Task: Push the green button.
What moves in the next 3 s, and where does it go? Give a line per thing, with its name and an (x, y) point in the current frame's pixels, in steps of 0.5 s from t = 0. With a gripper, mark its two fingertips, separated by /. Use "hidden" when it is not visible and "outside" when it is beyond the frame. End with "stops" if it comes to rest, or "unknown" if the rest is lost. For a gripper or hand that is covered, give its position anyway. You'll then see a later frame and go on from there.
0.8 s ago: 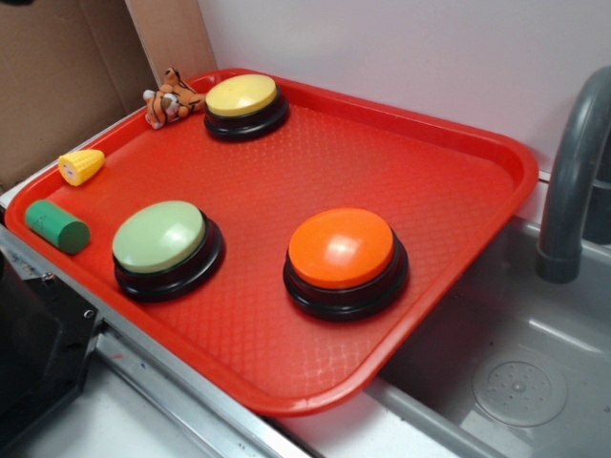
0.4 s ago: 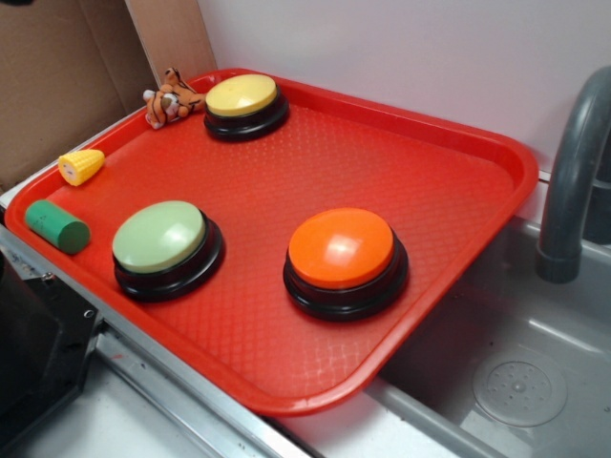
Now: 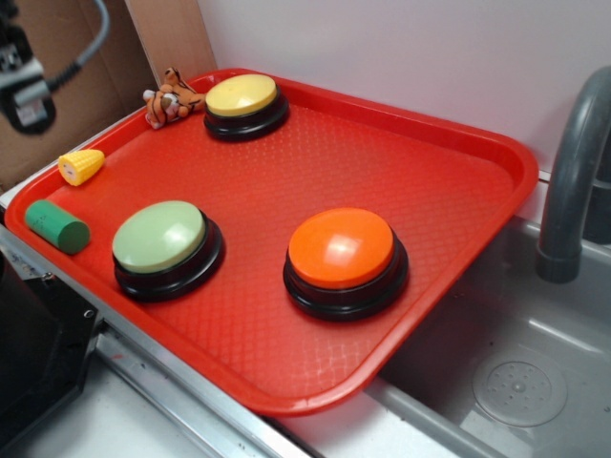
robot's right gripper: (20, 91)/(49, 125) (135, 185)/(157, 226) (186, 207)/(206, 251) (90, 118)/(115, 161) (53, 91)/(82, 125) (31, 58)/(59, 87) (16, 28)/(45, 54)

